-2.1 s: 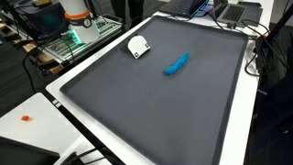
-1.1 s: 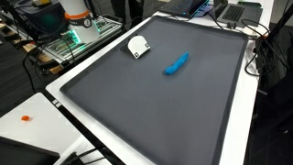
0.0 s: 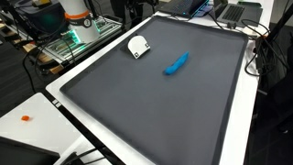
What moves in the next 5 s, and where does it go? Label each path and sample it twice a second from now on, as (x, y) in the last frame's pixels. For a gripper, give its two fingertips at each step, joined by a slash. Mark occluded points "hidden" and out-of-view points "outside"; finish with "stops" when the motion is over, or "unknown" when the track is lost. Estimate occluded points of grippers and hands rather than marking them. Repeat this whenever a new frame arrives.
white dough scraper: (139, 47) (139, 47) (139, 47) (139, 47) (139, 47) (139, 47) (139, 46) (139, 46) (141, 46) (142, 45) (143, 43)
gripper: (137, 16)/(153, 13) (134, 24)/(150, 24) (131, 29)/(147, 31) (133, 35)/(148, 37) (133, 39)/(148, 41) (134, 40)/(149, 43) (137, 41)/(151, 43) (137, 42)/(151, 44) (141, 44)/(148, 46) (145, 46)/(146, 46) (146, 45)/(146, 45)

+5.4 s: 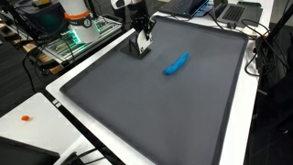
white dough scraper: (144, 41) (152, 26) (162, 15) (170, 12) (173, 15) (177, 20) (181, 24) (184, 31) (187, 40) (189, 46) (190, 49)
gripper: (147, 40)/(148, 40) (153, 23)/(154, 23) (159, 14)/(160, 13) (167, 12)/(167, 12) (168, 15)/(169, 15) (168, 15)/(169, 15) (175, 20)/(176, 20) (180, 33)/(180, 33) (183, 42)/(183, 42) (185, 47)/(185, 47) (185, 49)/(185, 49)

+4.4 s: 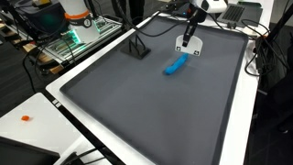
white dough scraper: (189, 45) (189, 48) (190, 50) (189, 52) (189, 51) (189, 49) (190, 47) (191, 44) (190, 45) (187, 48) (185, 50)
gripper: (184, 46)/(185, 46) (185, 49)/(185, 49) (185, 51)/(185, 51) (185, 53)/(185, 52) (184, 52)/(185, 52) (184, 51)/(184, 50) (185, 48)/(185, 47) (187, 44)/(188, 43) (185, 46)/(185, 45) (182, 49)/(183, 48) (180, 51)/(181, 51)

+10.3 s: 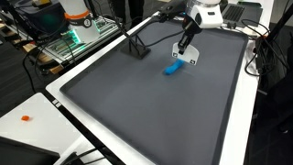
white dough scraper: (185, 53) (184, 55) (183, 57) (183, 58) (183, 57) (183, 57) (184, 56) (184, 56) (184, 56) (181, 58) (178, 61)
gripper: (181, 54)/(181, 53) (179, 56)/(179, 55) (178, 57)/(179, 57) (178, 58)/(178, 58) (178, 58)/(178, 57) (179, 57)/(179, 56) (179, 56)/(180, 55) (181, 53)/(182, 53) (179, 56)/(179, 56) (175, 59)/(175, 59) (173, 61)/(174, 61)

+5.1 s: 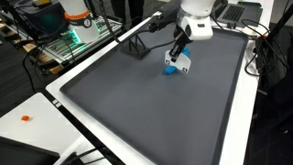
white dough scraper: (178, 61) (177, 62) (178, 62) (178, 56) (178, 50) (178, 44) (168, 42) (158, 42) (149, 42) (146, 44) (143, 46)
gripper: (173, 61)/(173, 61) (172, 62)/(172, 62) (173, 61)/(173, 61) (173, 61)/(173, 61) (175, 56)/(176, 55) (174, 44)/(174, 43) (164, 37)/(165, 36) (156, 36)/(156, 36) (149, 39)/(150, 39) (144, 42)/(145, 42) (144, 44)/(144, 44)

